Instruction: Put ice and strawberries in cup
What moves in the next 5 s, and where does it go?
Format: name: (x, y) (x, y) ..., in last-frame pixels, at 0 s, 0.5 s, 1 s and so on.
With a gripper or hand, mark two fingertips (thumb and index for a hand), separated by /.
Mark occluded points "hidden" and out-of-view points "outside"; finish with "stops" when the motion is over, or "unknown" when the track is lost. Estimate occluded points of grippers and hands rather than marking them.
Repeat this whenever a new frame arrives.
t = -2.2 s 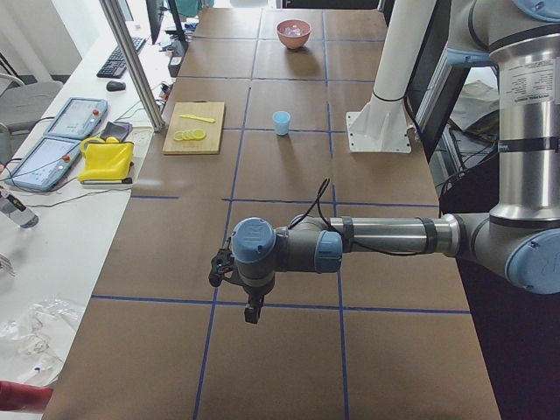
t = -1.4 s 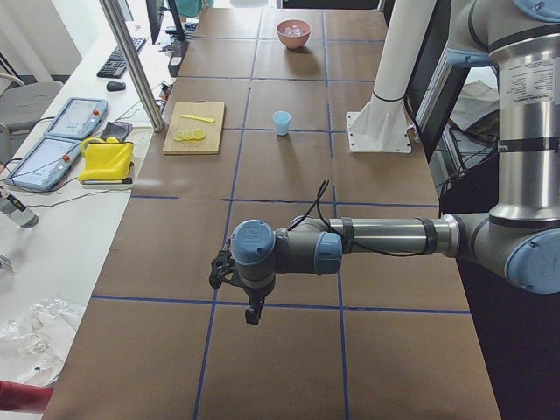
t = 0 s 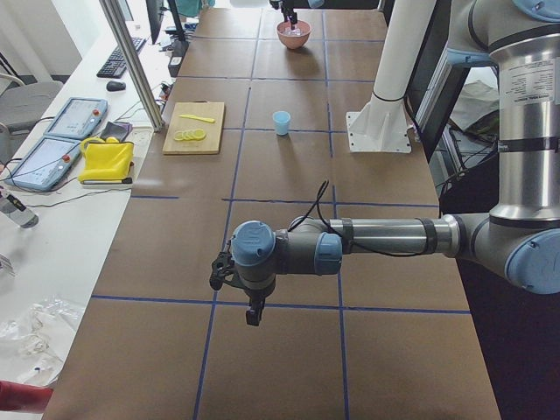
clear ice cube: (290, 32) (290, 32) (290, 32) (289, 32) (288, 30) (281, 29) (275, 40) (272, 63) (275, 82) (280, 100) (282, 108)
robot's right gripper: (294, 31)/(287, 24) (294, 32)/(288, 25) (292, 34)/(287, 28) (291, 33)/(288, 30) (288, 31)/(286, 29) (279, 28)/(278, 26) (271, 37)/(271, 35) (271, 62)/(271, 60) (279, 84)/(279, 82) (279, 102)/(280, 99) (279, 112)/(280, 109)

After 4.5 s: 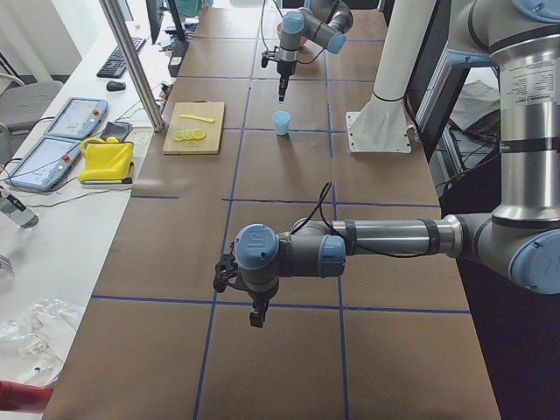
clear ice cube: (281, 102) (282, 109) (283, 116) hidden hidden hidden hidden hidden hidden hidden hidden
robot's right gripper: (279, 103)/(280, 100) (280, 112)/(280, 109) (282, 115)/(283, 111) (280, 115)/(283, 103) (274, 88)/(274, 77) (279, 53)/(273, 43) (288, 35)/(279, 27) (296, 29)/(284, 23) (301, 29)/(288, 26) (302, 33)/(290, 30) (303, 33)/(293, 30)

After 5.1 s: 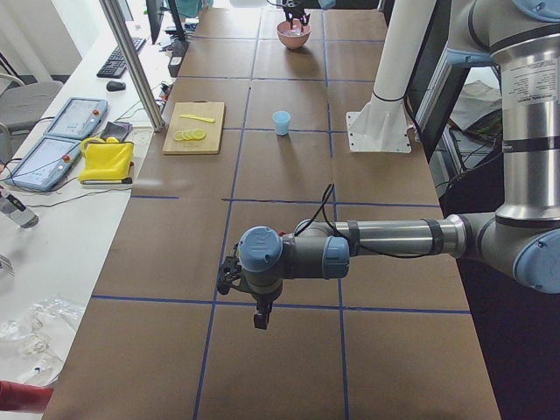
clear ice cube: (296, 31) (296, 31) (296, 31) (296, 31) (295, 29) (294, 28) (292, 27) (288, 26) (287, 42) (286, 69) (285, 97)
robot's right gripper: (303, 33)/(293, 31) (303, 33)/(294, 31) (303, 33)/(294, 31) (302, 34)/(294, 32) (300, 34)/(296, 33) (298, 32)/(294, 30) (295, 22)/(292, 20) (290, 19)/(290, 17) (286, 40)/(286, 38) (285, 78)/(286, 74) (283, 102)/(285, 98)

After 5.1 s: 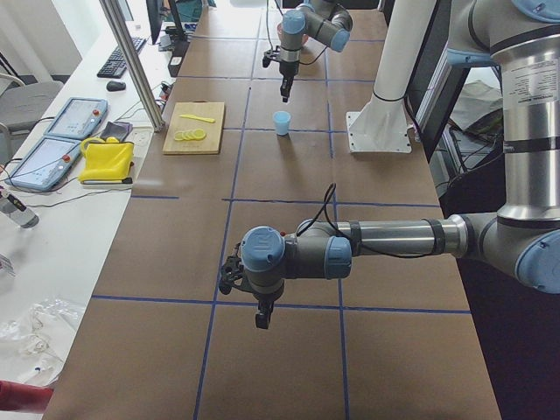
robot's right gripper: (283, 106)/(284, 102) (280, 113)/(282, 109) (279, 116)/(282, 106) (277, 108)/(280, 95) (276, 69)/(274, 58) (281, 36)/(276, 26) (291, 27)/(284, 20) (294, 31)/(287, 24) (301, 31)/(295, 25) stops

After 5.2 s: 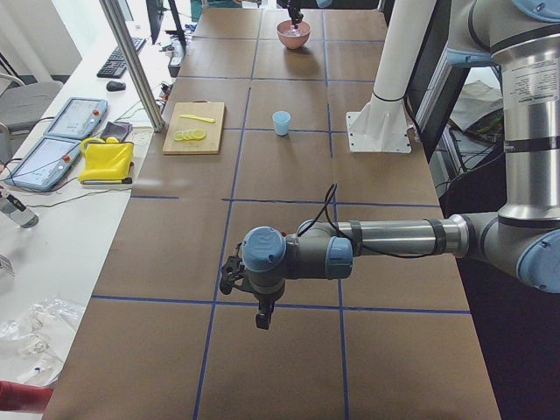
clear ice cube: (296, 27) (284, 31) (272, 36) (269, 53) (273, 79) (279, 100) (282, 111) hidden hidden hidden hidden
human hand on the right: outside outside outside outside outside outside outside (32, 81)/(36, 83) (51, 80)/(56, 83) (84, 79)/(91, 81) (115, 78)/(124, 81)
robot's left gripper: (267, 321)/(275, 288) (268, 318)/(275, 286) (268, 317)/(275, 285) (267, 315)/(275, 283) (268, 315)/(275, 282) (268, 315)/(275, 283) (269, 316)/(276, 283) (268, 316)/(276, 283) (268, 316)/(275, 283) (267, 314)/(274, 282) (259, 308)/(268, 276)
robot's right gripper: (296, 30)/(294, 28) (287, 30)/(286, 27) (273, 32)/(272, 30) (267, 51)/(267, 49) (274, 84)/(274, 81) (278, 106)/(279, 103) (281, 112)/(282, 109) (281, 113)/(282, 108) (280, 114)/(283, 102) (266, 98)/(269, 87) (255, 61)/(255, 51)

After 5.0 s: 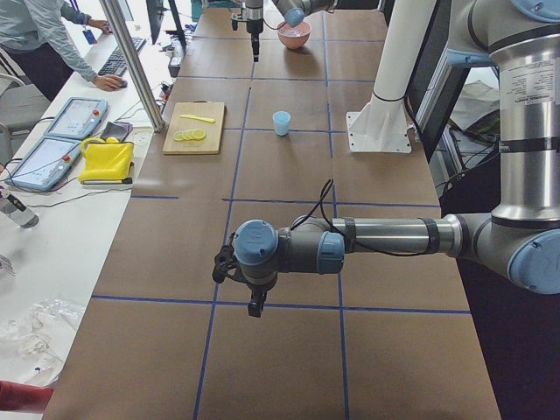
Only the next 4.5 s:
robot's left gripper: (260, 309)/(269, 277) (250, 302)/(261, 271) (243, 299)/(255, 268) (240, 294)/(251, 263) (246, 273)/(255, 244) (264, 256)/(268, 230) (277, 244)/(279, 222) (281, 243)/(283, 221) (279, 246)/(281, 225) (280, 246)/(282, 226)
robot's right gripper: (256, 64)/(255, 54) (257, 29)/(252, 21) (272, 10)/(266, 2) (291, 3)/outside stops

